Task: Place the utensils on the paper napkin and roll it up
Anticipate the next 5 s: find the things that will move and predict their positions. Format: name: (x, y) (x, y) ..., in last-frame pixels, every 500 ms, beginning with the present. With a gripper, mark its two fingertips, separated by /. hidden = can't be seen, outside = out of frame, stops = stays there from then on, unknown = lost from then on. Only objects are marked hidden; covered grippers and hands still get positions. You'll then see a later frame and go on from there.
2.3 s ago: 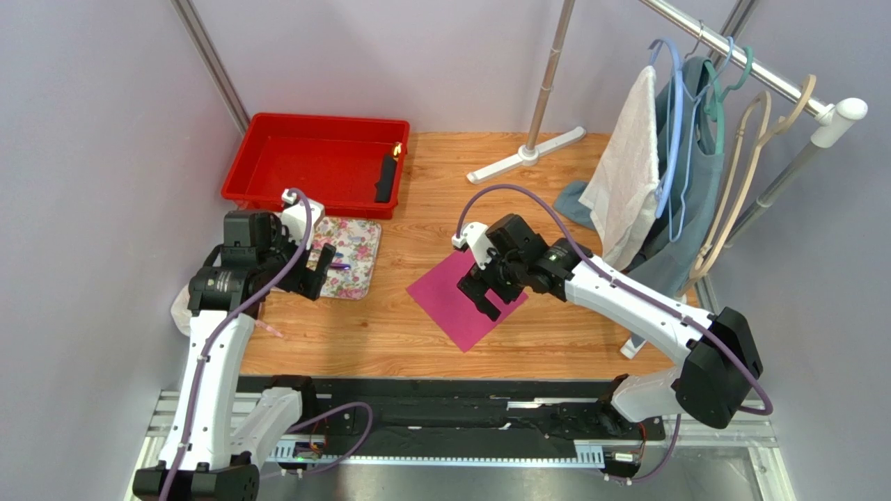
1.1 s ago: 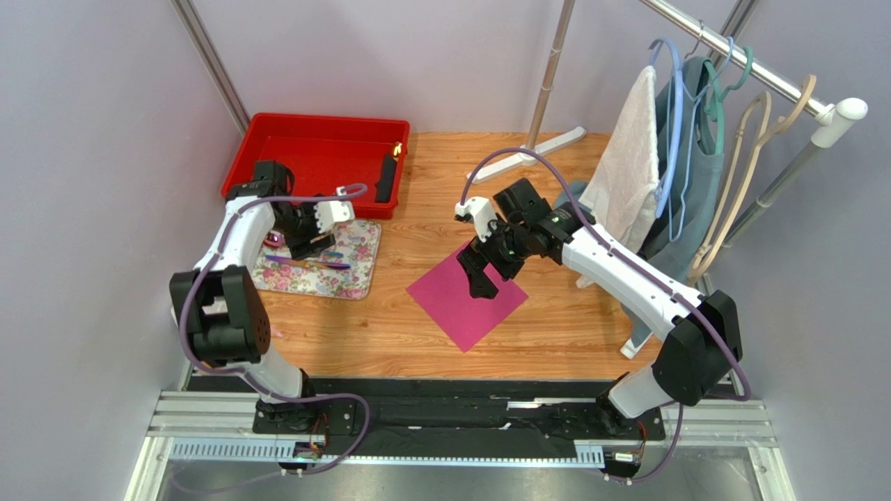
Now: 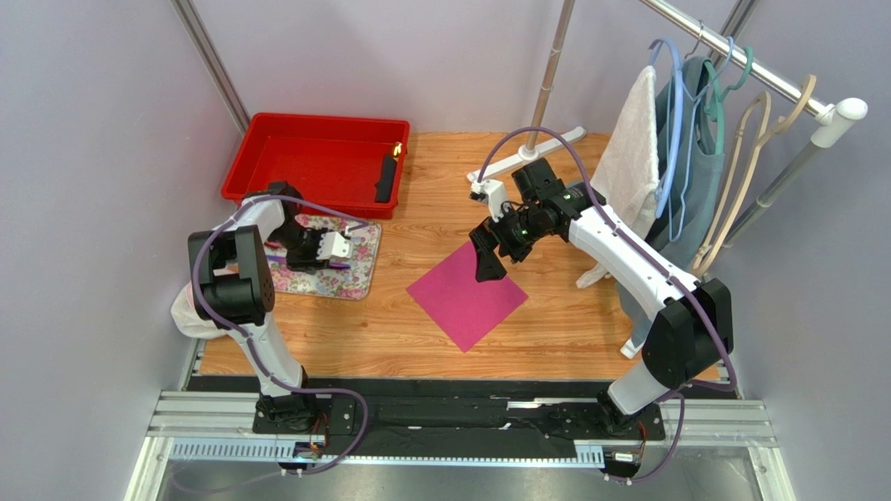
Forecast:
iridescent knife: (309, 262) (309, 262) (312, 253) (347, 259) (379, 264) (386, 263) (398, 257) (418, 210) (420, 209) (413, 204) (405, 200)
robot's left gripper: (317, 260)/(314, 275) (316, 268)/(316, 268) (321, 259)/(321, 259) (355, 254)/(355, 254) (386, 269)/(386, 269) (392, 270)/(392, 270) (399, 239)/(393, 268) (357, 208)/(388, 215) (385, 205)/(397, 200) (394, 198)/(403, 194) (403, 186)/(403, 186)
robot's right gripper: (478, 279)/(499, 256) (477, 281)/(497, 259) (469, 273)/(491, 257) (433, 254)/(455, 252) (411, 271)/(429, 270) (397, 282)/(405, 283) (408, 273)/(409, 273) (429, 239)/(429, 239) (429, 242)/(429, 242) (417, 236)/(417, 236) (411, 234)/(411, 235)

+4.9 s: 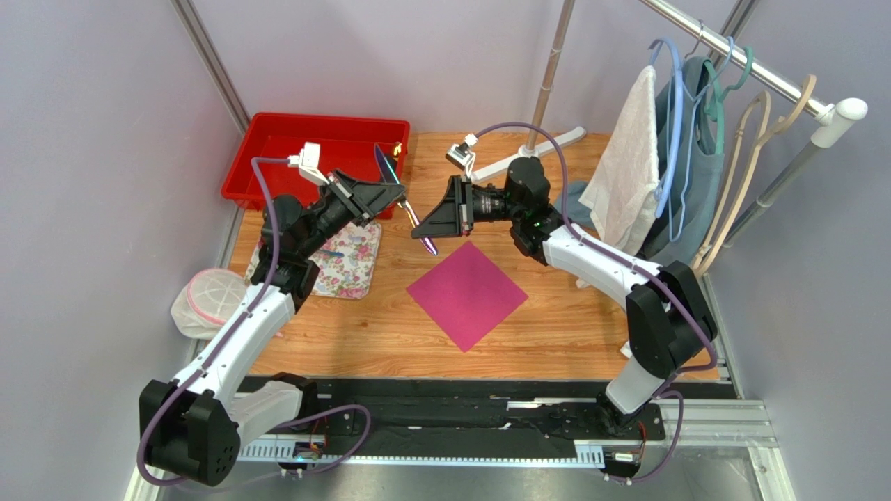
iridescent knife: (405, 199) (418, 211) (441, 222) (447, 222) (452, 227) (460, 232) (472, 262) (480, 277) (481, 264) (468, 250) (462, 255)
robot's left gripper: (402, 186)/(402, 186) (413, 206)/(413, 206) (442, 209)/(442, 209) (450, 210)/(450, 210) (455, 215)/(455, 215) (452, 218)/(461, 209) (398, 218)/(416, 203) (388, 221)/(408, 209) (387, 222)/(406, 209) (381, 219)/(401, 208) (378, 218)/(398, 207)
robot's right gripper: (411, 234)/(411, 234) (433, 225)/(451, 222) (445, 238)/(471, 234) (444, 241)/(460, 241) (448, 239)/(459, 239) (454, 238)/(454, 238) (477, 288)/(478, 288) (481, 292)/(482, 292) (482, 273)/(483, 273) (464, 253)/(465, 253) (464, 270)/(465, 270)

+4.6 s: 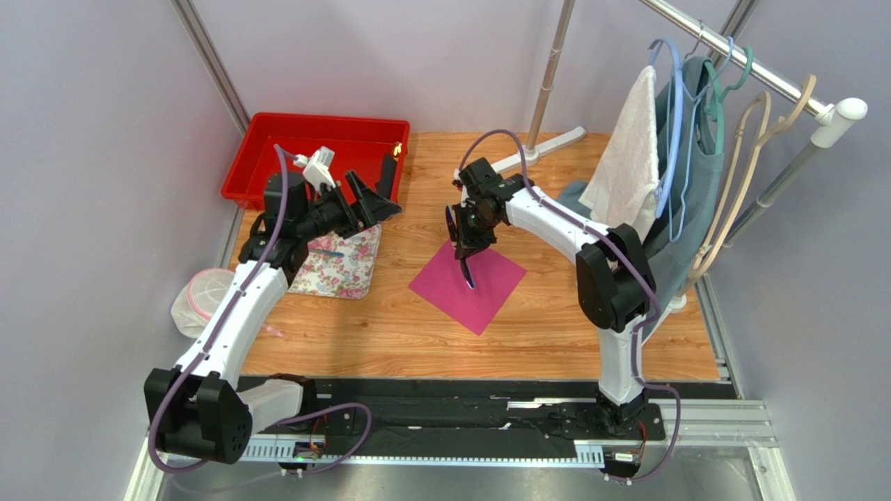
robot's left gripper: (379, 219)/(399, 208) (377, 218)/(397, 207) (375, 218)/(395, 207) (373, 219)/(392, 206) (371, 219)/(390, 206) (363, 225)/(387, 220) (312, 212)/(338, 231) (313, 238)/(321, 264) (315, 247)/(314, 268) (313, 251)/(311, 261) (314, 259)/(314, 259)
robot's right gripper: (461, 256)/(462, 256) (464, 271)/(465, 271) (462, 268)/(463, 268) (462, 269)/(464, 269) (458, 269)/(467, 269) (463, 252)/(471, 252) (482, 264)/(488, 264) (483, 273)/(489, 273) (479, 264)/(487, 264) (468, 247)/(477, 248) (465, 241)/(474, 243)

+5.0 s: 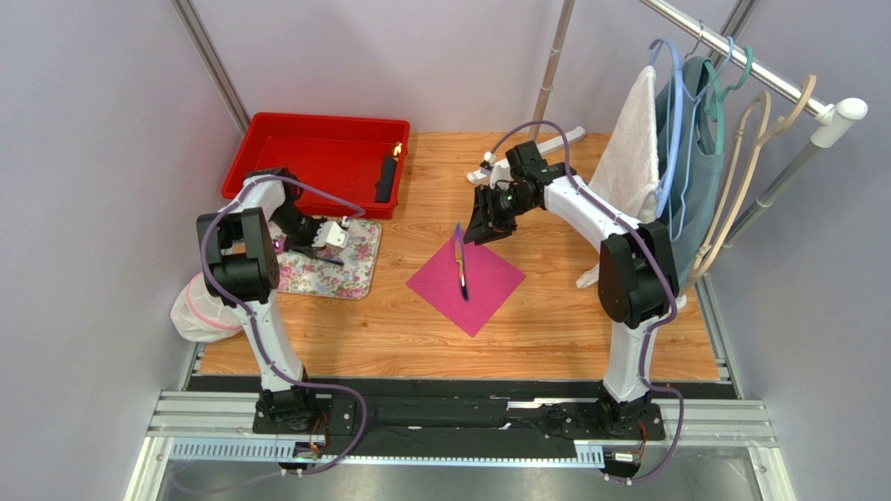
iridescent spoon: (303, 252) (313, 246) (337, 250) (361, 266) (373, 279) (383, 285) (390, 286) (390, 287) (391, 276) (396, 272) (400, 270)
robot's left gripper: (315, 259)/(315, 259) (327, 253)/(327, 253) (356, 247)/(356, 247) (370, 256)/(370, 256) (367, 264)/(357, 284) (389, 274)/(377, 294) (393, 281)/(384, 295) (394, 286)/(390, 293) (390, 287)/(390, 287) (390, 269)/(390, 269) (403, 268)/(403, 268)
robot's right gripper: (465, 241)/(474, 243) (459, 239)/(473, 243) (423, 246)/(442, 254) (384, 257)/(398, 266) (388, 261)/(403, 270) (416, 246)/(431, 257) (421, 248)/(437, 259) (425, 246)/(440, 256) (425, 246)/(439, 256) (423, 230)/(430, 240) (408, 270)/(412, 273)

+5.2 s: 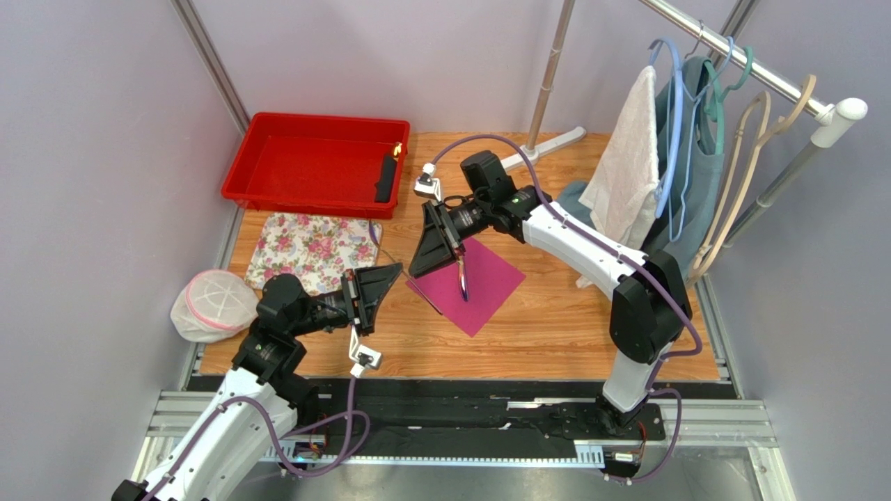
iridescent spoon: (401, 269) (402, 270) (402, 270) (402, 270) (402, 269) (409, 264) (447, 245) (477, 261) (474, 264) stops
robot's left gripper: (403, 268)/(403, 268) (405, 270)/(405, 270) (405, 270)/(405, 270) (404, 267)/(404, 267) (404, 267)/(404, 267) (404, 264)/(404, 267) (381, 219)/(392, 260) (382, 234)/(409, 261) (386, 236)/(413, 259) stops
robot's right gripper: (409, 273)/(412, 275) (407, 277)/(409, 279) (406, 263)/(408, 266) (402, 268)/(403, 270) (403, 275)/(403, 275) (403, 275)/(403, 275) (447, 252)/(447, 252) (476, 267)/(476, 267) (472, 272)/(472, 272) (467, 268)/(468, 268) (465, 266)/(469, 267)

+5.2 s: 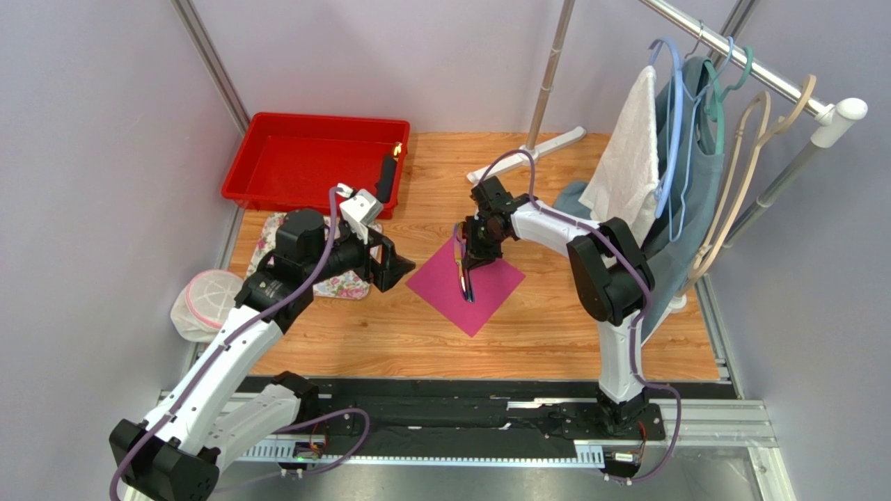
robot's left gripper: (388, 240)/(414, 264) (420, 285)/(426, 323) (460, 332)/(457, 343) (473, 329)/(471, 336) (474, 334)/(473, 337) (472, 338)/(472, 338) (473, 315)/(473, 315) (469, 292)/(469, 292) (468, 283)/(468, 283) (467, 281)/(467, 281) (460, 271)/(461, 281)
robot's right gripper: (465, 266)/(469, 267) (467, 242)/(485, 244) (469, 269)/(498, 263) (476, 269)/(501, 269) (476, 273)/(500, 274) (478, 272)/(501, 274) (483, 266)/(504, 271) (491, 277)/(495, 279) (485, 289)/(487, 291) (478, 300)/(480, 301) (480, 304)/(481, 304)

